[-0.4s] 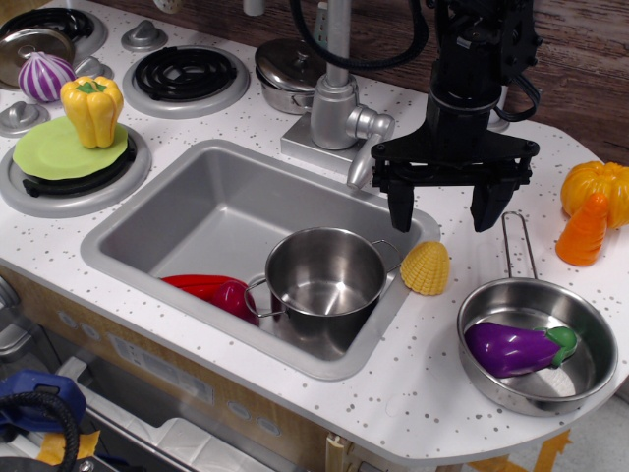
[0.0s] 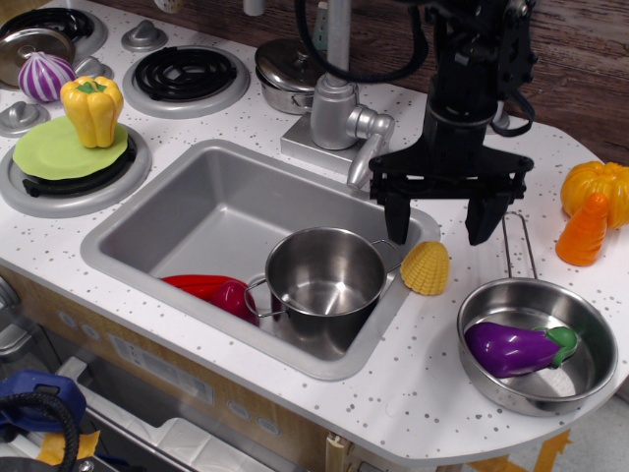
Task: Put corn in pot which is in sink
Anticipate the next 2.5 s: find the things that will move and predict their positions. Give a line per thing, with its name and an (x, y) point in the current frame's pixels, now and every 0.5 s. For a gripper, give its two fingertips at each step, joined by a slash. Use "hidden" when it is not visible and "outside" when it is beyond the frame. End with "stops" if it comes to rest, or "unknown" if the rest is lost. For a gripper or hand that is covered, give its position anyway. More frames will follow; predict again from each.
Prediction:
yellow toy corn: (426, 268) (426, 268) (430, 268) (399, 254) (345, 233) (318, 297)
black robot gripper: (399, 243)/(476, 244) (393, 266)/(467, 264) (401, 278)/(462, 276) (373, 266)/(427, 269) (317, 242)/(371, 250) (283, 248)/(350, 256)

